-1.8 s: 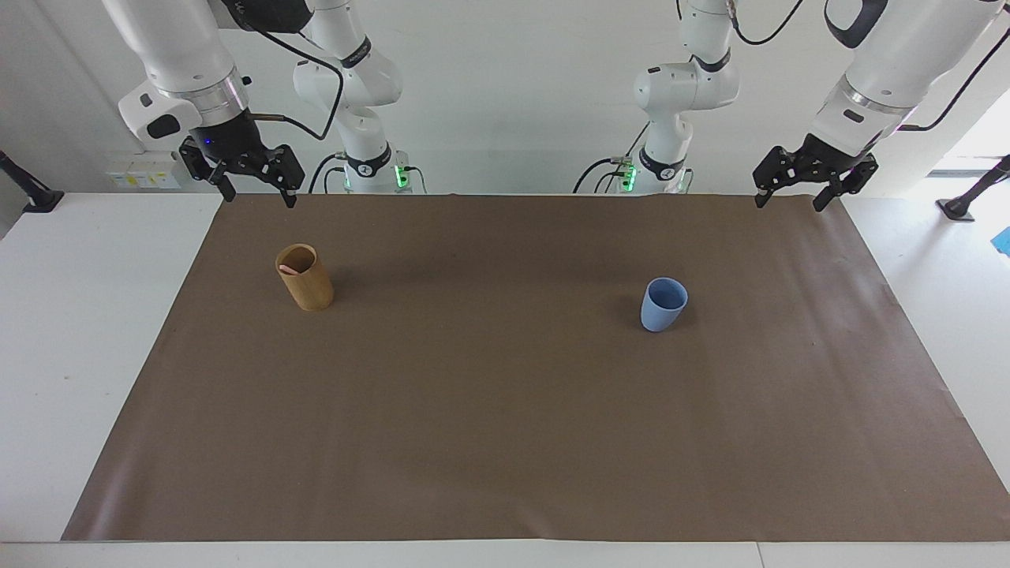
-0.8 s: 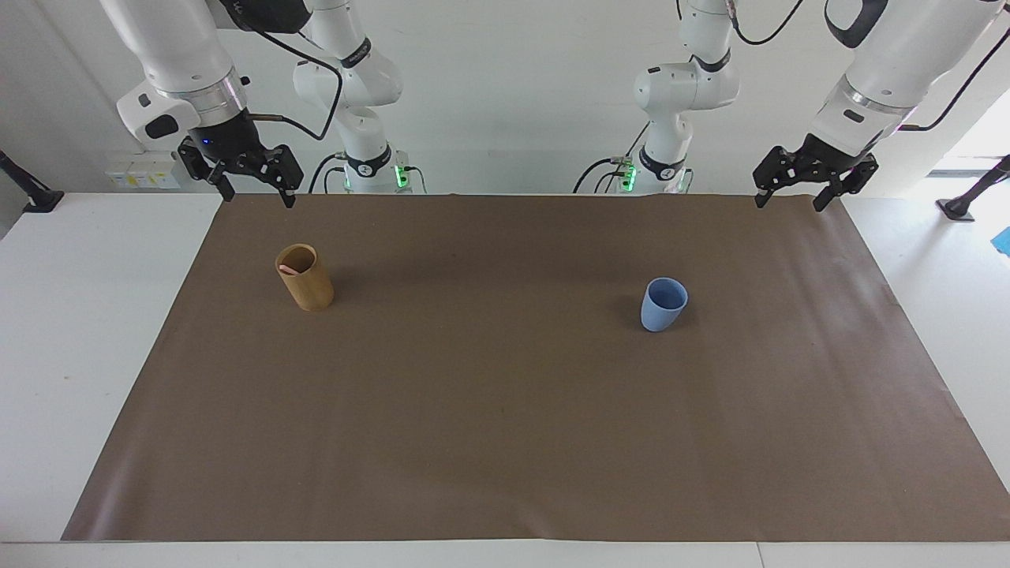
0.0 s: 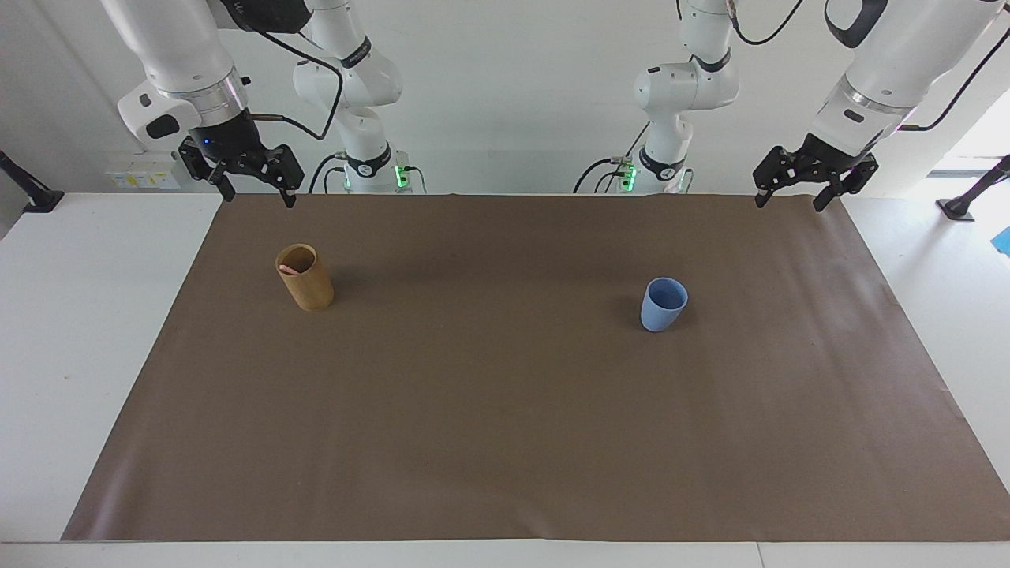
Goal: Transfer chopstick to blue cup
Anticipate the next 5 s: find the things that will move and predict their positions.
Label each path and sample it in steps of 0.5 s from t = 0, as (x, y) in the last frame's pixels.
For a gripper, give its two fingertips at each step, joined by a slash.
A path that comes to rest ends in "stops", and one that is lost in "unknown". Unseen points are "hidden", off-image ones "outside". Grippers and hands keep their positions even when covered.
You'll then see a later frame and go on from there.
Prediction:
pink chopstick: (297, 278) (297, 278) (297, 278) (297, 278) (297, 278) (297, 278) (297, 278) (294, 274) (294, 256) (293, 235) (292, 238)
robot's left gripper: (763, 203)/(818, 206) (763, 203)/(818, 206) (763, 203)/(818, 206) (763, 203)/(818, 206) (763, 203)/(818, 206) (763, 203)/(818, 206) (753, 200)/(808, 204) (736, 256)/(786, 258) (681, 288)/(725, 286) (663, 294)/(704, 293) (676, 297)/(681, 297)
robot's right gripper: (233, 197)/(290, 203) (233, 197)/(289, 203) (233, 197)/(290, 203) (221, 217)/(277, 223) (235, 260)/(286, 267) (265, 283)/(300, 282) (281, 279)/(291, 278) (276, 273)/(281, 273) (258, 231)/(263, 231) (269, 217)/(275, 217) (267, 219)/(273, 219)

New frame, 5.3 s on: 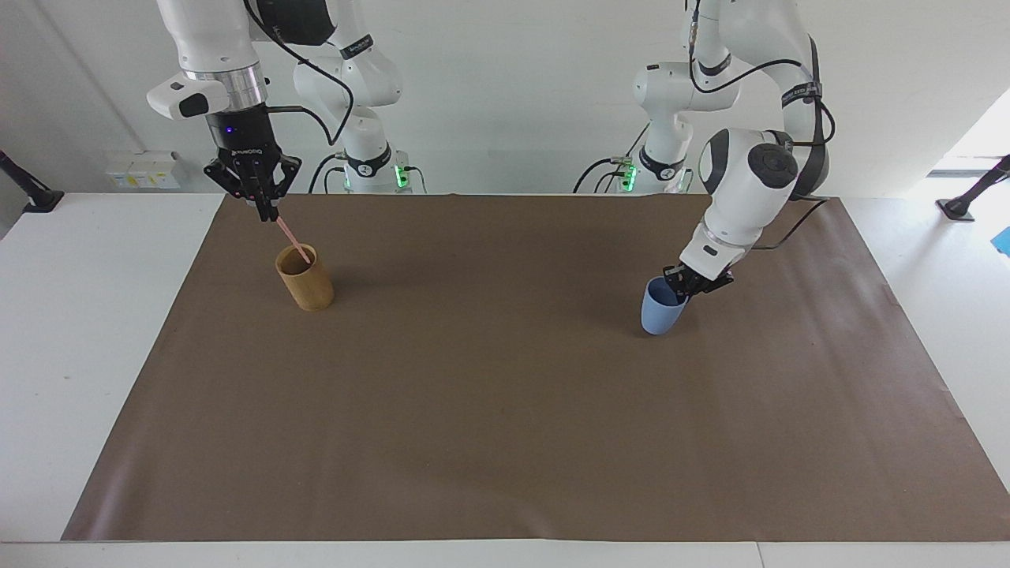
pink chopstick: (292, 238) (292, 238) (319, 241) (382, 231) (408, 220) (422, 219) (478, 230) (510, 249) (514, 264) (511, 274) (514, 295)
blue cup: (663, 306) (598, 291) (525, 293) stops
robot's left gripper: (681, 301)/(683, 301) (616, 286)/(619, 287) (542, 291)/(545, 291) (535, 291)/(537, 291) (531, 294)/(537, 294) (540, 293)/(582, 296) (615, 276)/(663, 276) (706, 272)/(757, 278) (745, 230)/(800, 236) (755, 205)/(813, 211) (764, 206)/(821, 211)
robot's right gripper: (267, 219)/(273, 219) (266, 219)/(271, 219) (294, 220)/(300, 219) (364, 209)/(369, 209) (392, 194)/(397, 194) (397, 193)/(402, 192) (473, 199)/(478, 198) (502, 232)/(507, 231) (508, 253)/(513, 252) (498, 257)/(521, 253) (448, 263)/(498, 259)

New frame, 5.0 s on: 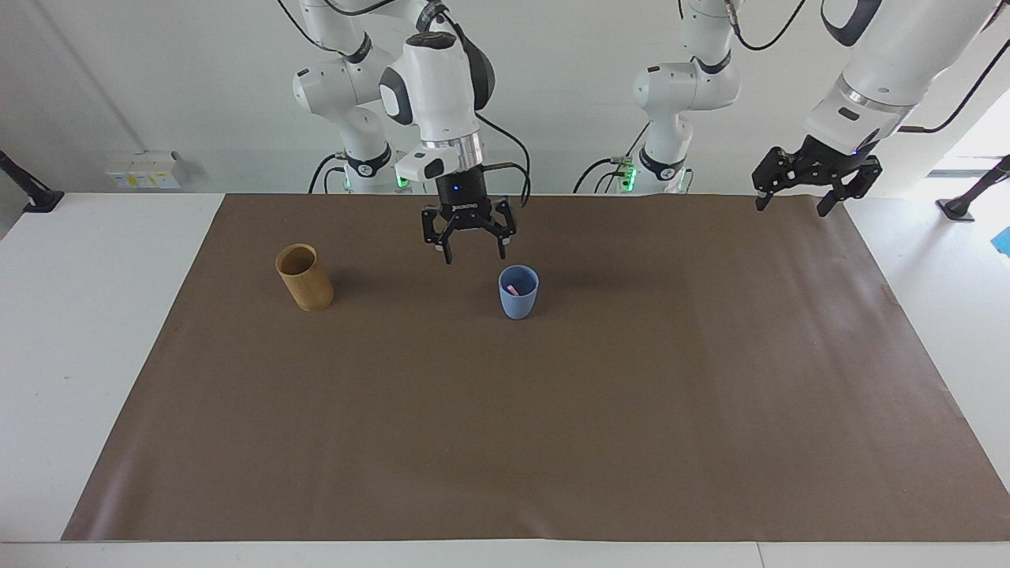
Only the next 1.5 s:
robot's left gripper: (764, 206)/(821, 211) (765, 198)/(822, 202) (784, 197)/(841, 200) (780, 196)/(837, 200)
robot's right gripper: (452, 262)/(502, 258) (341, 248)/(393, 255) (276, 208)/(331, 216) (261, 210)/(317, 217)

